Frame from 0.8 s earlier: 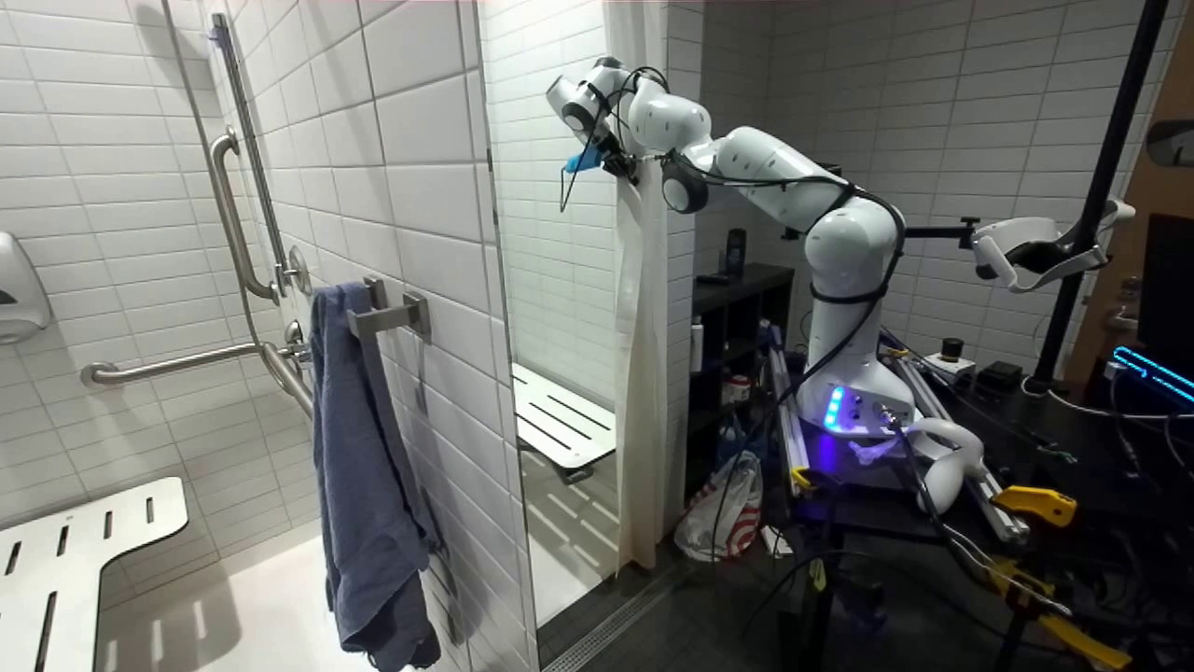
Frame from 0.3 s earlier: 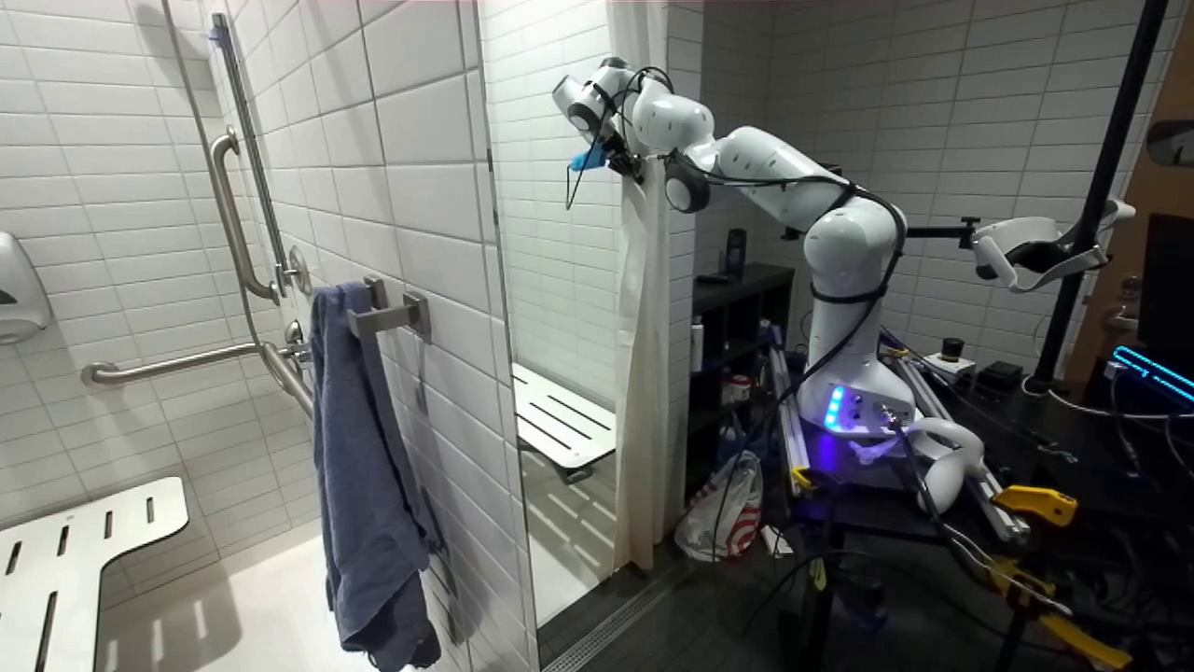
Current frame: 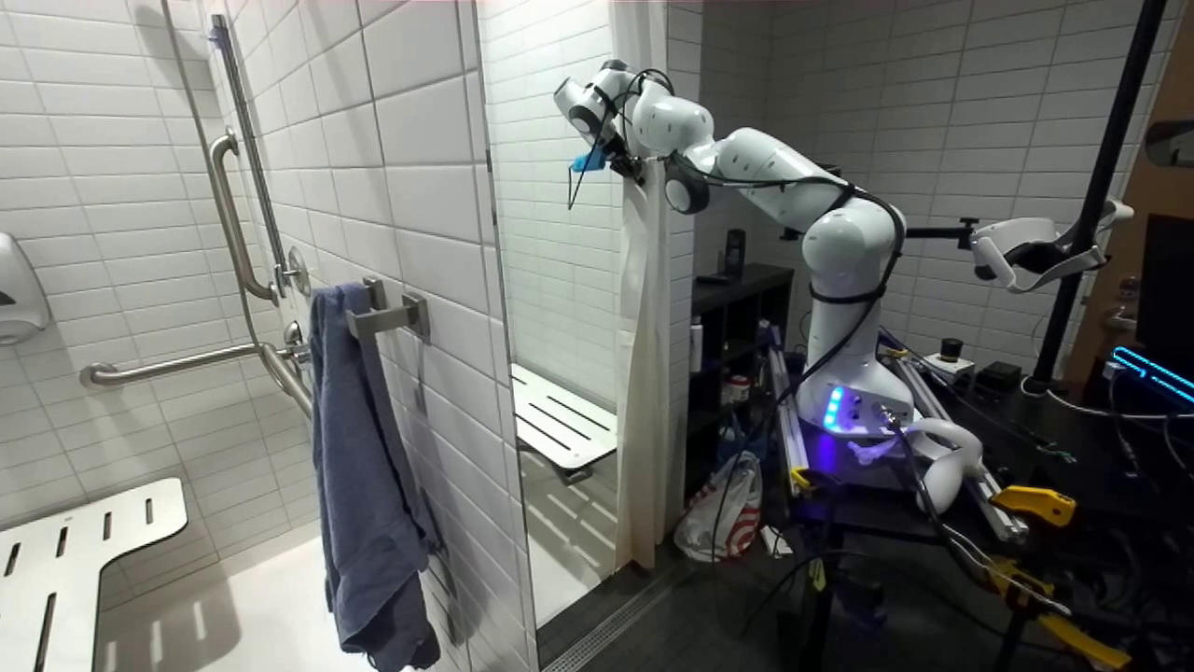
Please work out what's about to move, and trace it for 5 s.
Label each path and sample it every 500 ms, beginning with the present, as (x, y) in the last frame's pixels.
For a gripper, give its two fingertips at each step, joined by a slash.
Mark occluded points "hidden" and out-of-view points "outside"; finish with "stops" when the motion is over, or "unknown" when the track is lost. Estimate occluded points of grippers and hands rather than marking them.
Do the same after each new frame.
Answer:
robot gripper: (640, 185)/(645, 179) (646, 185)/(651, 179) (651, 187)/(657, 181) (649, 194)/(657, 188) (641, 207)/(653, 203) (633, 208)/(652, 201) (624, 207)/(646, 199) (615, 207)/(640, 196) (607, 206)/(635, 192) (603, 204)/(633, 190) (599, 201)/(630, 188)

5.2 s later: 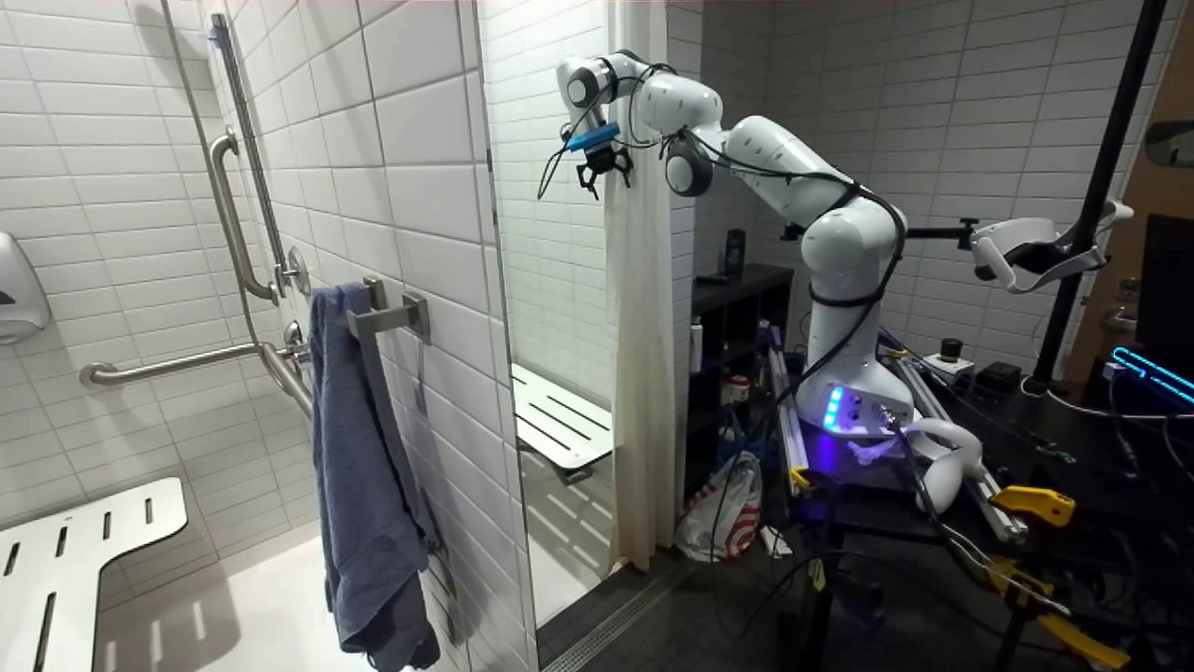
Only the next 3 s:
robot gripper: (597, 200)/(629, 187) (596, 198)/(626, 187) (585, 194)/(615, 184) (571, 189)/(600, 180) (559, 184)/(588, 177) (557, 183)/(579, 178) (550, 185)/(569, 181)

